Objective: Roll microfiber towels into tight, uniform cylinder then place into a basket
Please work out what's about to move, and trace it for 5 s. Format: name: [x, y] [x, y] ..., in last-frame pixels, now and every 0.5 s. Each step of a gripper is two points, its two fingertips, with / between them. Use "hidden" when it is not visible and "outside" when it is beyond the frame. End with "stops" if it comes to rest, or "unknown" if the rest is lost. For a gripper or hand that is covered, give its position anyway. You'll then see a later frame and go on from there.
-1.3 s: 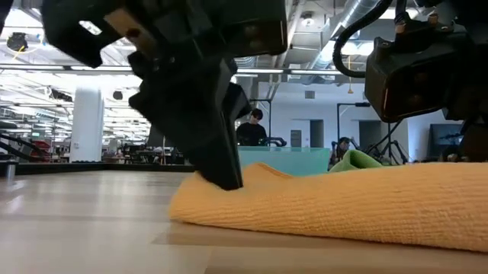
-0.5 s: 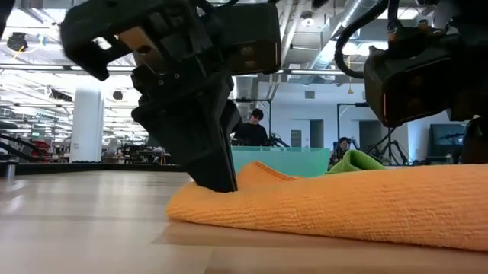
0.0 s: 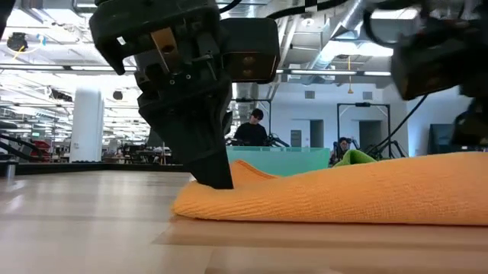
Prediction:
left gripper: [224, 189]/[226, 184] [227, 189]/[223, 185] [230, 189]/[220, 186] [233, 190]/[217, 186] [233, 190]/[217, 186] [233, 190]/[217, 186] [233, 190]/[217, 186] [233, 190]/[217, 186] [242, 171]/[229, 168] [253, 148]/[244, 145] [264, 125]/[259, 122]
right gripper: outside outside outside outside [477, 189]/[469, 183] outside outside outside outside outside [469, 215]/[460, 195]

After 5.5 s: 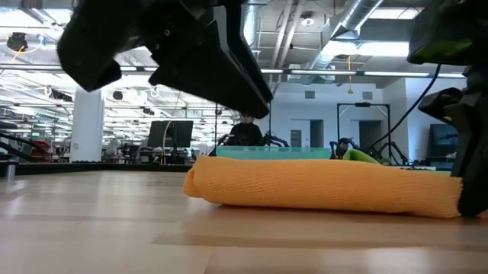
orange microfiber towel: [351, 188] [347, 187] [345, 187] [331, 185] [322, 162] [318, 171] [321, 180] [330, 182] [326, 179] [330, 186] [344, 198]
left gripper: [262, 116]/[270, 99] [245, 183]/[261, 160] [238, 202]/[246, 181] [215, 181]/[210, 161] [216, 137]/[194, 133] [221, 137]/[194, 136] [216, 149]/[196, 146] [179, 161]/[193, 152] [162, 56]/[179, 43] [218, 128]/[224, 114] [221, 181]/[224, 172]
right gripper: [467, 215]/[458, 195] [448, 213]/[442, 193] [448, 213]/[442, 193] outside outside [477, 205]/[457, 196] stops

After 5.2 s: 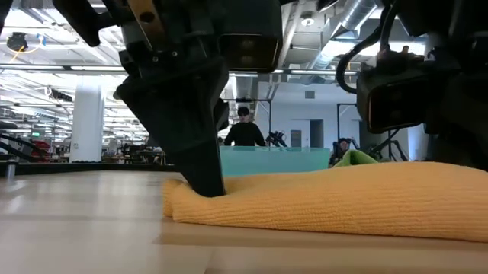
orange microfiber towel: [351, 202] [351, 200] [353, 194] [356, 192] [359, 197] [360, 196] [357, 192] [360, 195] [364, 197] stops
left gripper: [215, 196]/[218, 189] [215, 196]/[214, 189] [219, 196]/[212, 190] [224, 195]/[217, 189] [237, 193]/[229, 187] [269, 145]/[263, 140] [306, 116]/[292, 112] [304, 177]/[292, 171] [297, 191]/[279, 185] stops
right gripper: [473, 207]/[454, 198] [477, 199]/[458, 192] [483, 188]/[465, 183] outside [448, 201]/[432, 191] [449, 203]/[433, 192] [450, 204]/[433, 193] [455, 197]/[440, 187] [467, 181]/[457, 175] [473, 151]/[464, 145] outside

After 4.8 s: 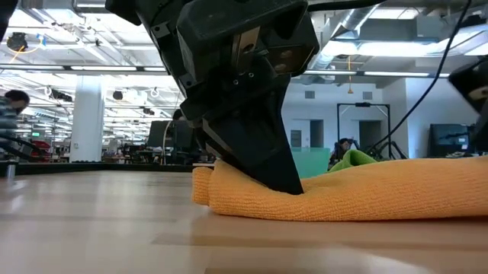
orange microfiber towel: [364, 192] [364, 197] [364, 195] [364, 193] [364, 194] [363, 195] [358, 196] [354, 196] [350, 192] [347, 188] [347, 193]
left gripper: [297, 193]/[278, 188] [297, 193]/[278, 188] [297, 193]/[278, 188] [297, 193]/[278, 188] [297, 193]/[278, 188] [290, 192]/[271, 187] [270, 189]/[256, 184] [250, 185]/[240, 181] [236, 185]/[230, 181] [228, 186]/[224, 181] [229, 185]/[224, 181]
right gripper: outside [471, 190]/[463, 183] outside outside outside [461, 187]/[441, 182] [462, 190]/[441, 184] [462, 192]/[441, 186] [420, 179]/[406, 174] [367, 163]/[361, 158] [378, 180]/[369, 174]

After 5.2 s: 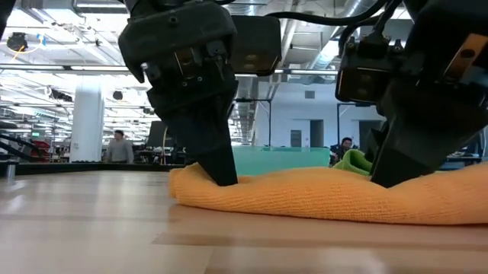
orange microfiber towel: [347, 196] [347, 192] [347, 192] [347, 192] [347, 192] [347, 192] [336, 190] [339, 189] [316, 153] [292, 118] [275, 135]
left gripper: [229, 185]/[224, 180] [211, 133]/[213, 146] [252, 112]/[207, 124] [258, 126]/[204, 135] [253, 148]/[202, 153] [247, 170]/[201, 170] [226, 168]/[201, 166] [238, 174]/[213, 171] [249, 143]/[230, 142] [259, 112]/[248, 113] [246, 128]/[237, 128]
right gripper: [383, 187]/[373, 180] [384, 188]/[374, 181] [384, 188]/[374, 181] [384, 188]/[374, 181] [384, 188]/[374, 181] [384, 188]/[374, 181] [383, 188]/[373, 181] [376, 188]/[367, 181] [342, 153]/[339, 148] [308, 118]/[311, 114] [291, 134]/[295, 129]

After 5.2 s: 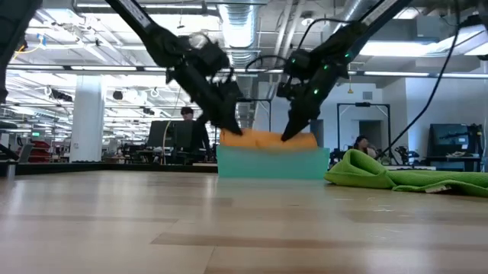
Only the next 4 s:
orange microfiber towel: [268, 142] [272, 155] [276, 163] [279, 165] [282, 165] stops
left gripper: [241, 135]/[233, 133] [242, 149]/[230, 147] [246, 147]/[234, 145] [249, 130]/[241, 128] [250, 124]/[243, 124] [247, 117]/[240, 116] [253, 106]/[247, 105] [286, 101]/[280, 101] [326, 101]/[319, 101]
right gripper: [284, 140]/[288, 135] [291, 152]/[297, 149] [296, 160]/[302, 157] [298, 161]/[305, 157] [302, 155]/[308, 150] [316, 134]/[321, 130] [343, 122]/[347, 119] [364, 113]/[369, 110] [358, 75]/[364, 74]

